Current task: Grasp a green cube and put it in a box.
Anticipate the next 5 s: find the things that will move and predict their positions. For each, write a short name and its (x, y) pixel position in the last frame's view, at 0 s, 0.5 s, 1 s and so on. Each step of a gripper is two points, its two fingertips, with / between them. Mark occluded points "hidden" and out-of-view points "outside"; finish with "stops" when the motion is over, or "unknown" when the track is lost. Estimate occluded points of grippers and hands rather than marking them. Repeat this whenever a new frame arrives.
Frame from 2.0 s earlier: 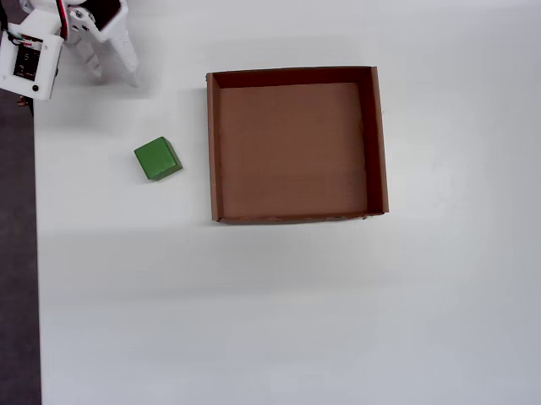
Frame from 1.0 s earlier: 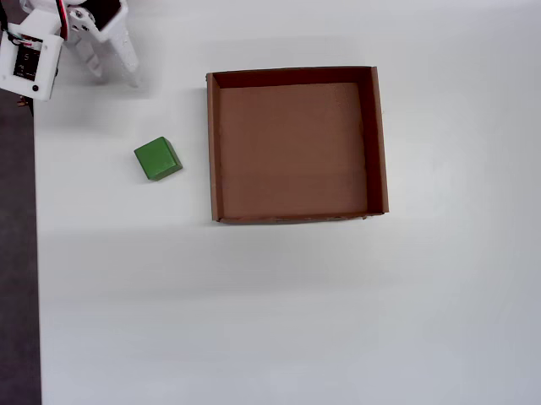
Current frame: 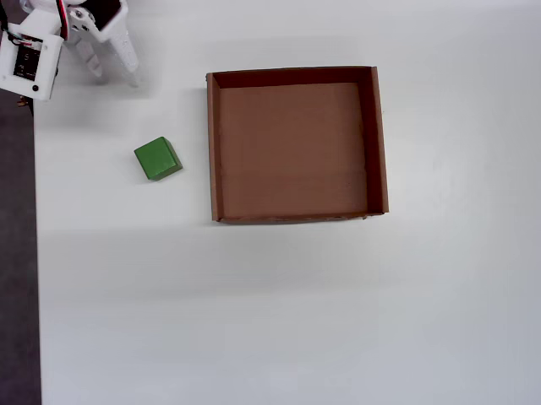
gripper: (96, 68)/(108, 78) (96, 68)/(108, 78) (96, 70)/(107, 80) (79, 100)/(92, 108) (84, 132)/(102, 141) (106, 122)/(131, 130) (110, 147)/(135, 153) (113, 163)/(138, 167) (128, 167)/(153, 168) (131, 172)/(157, 170) (135, 180)/(158, 178)

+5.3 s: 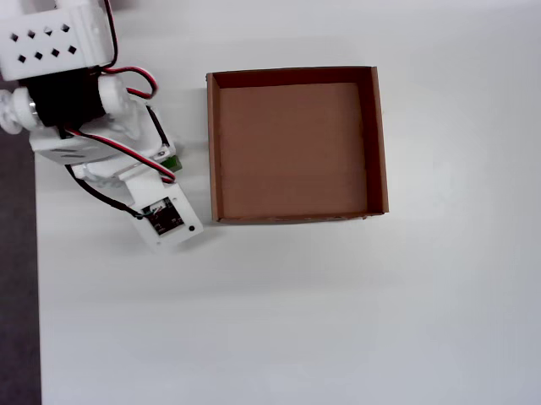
green cube: (158, 159) (162, 154) (166, 149) hidden hidden hidden hidden hidden (260, 122) stops
gripper: (135, 180)/(149, 179) (135, 180)/(145, 179) (138, 166)/(148, 167) (166, 126)/(177, 126) (210, 123)/(220, 122) (232, 137)/(242, 136) (235, 144)/(245, 143) (241, 145)/(252, 144) (197, 151)/(216, 151) (59, 74)/(76, 84) (89, 58)/(100, 68)

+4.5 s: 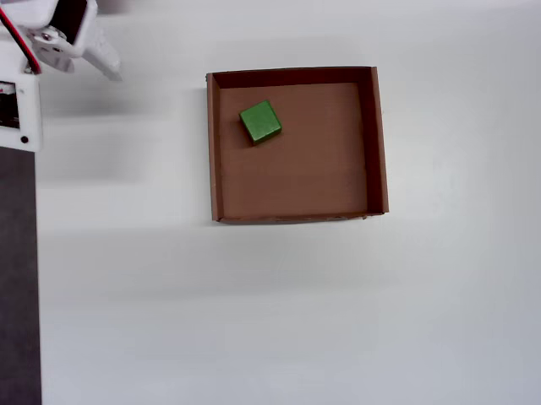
gripper: (59, 74)/(76, 84) (89, 58)/(100, 68) (93, 66)/(102, 76) stops

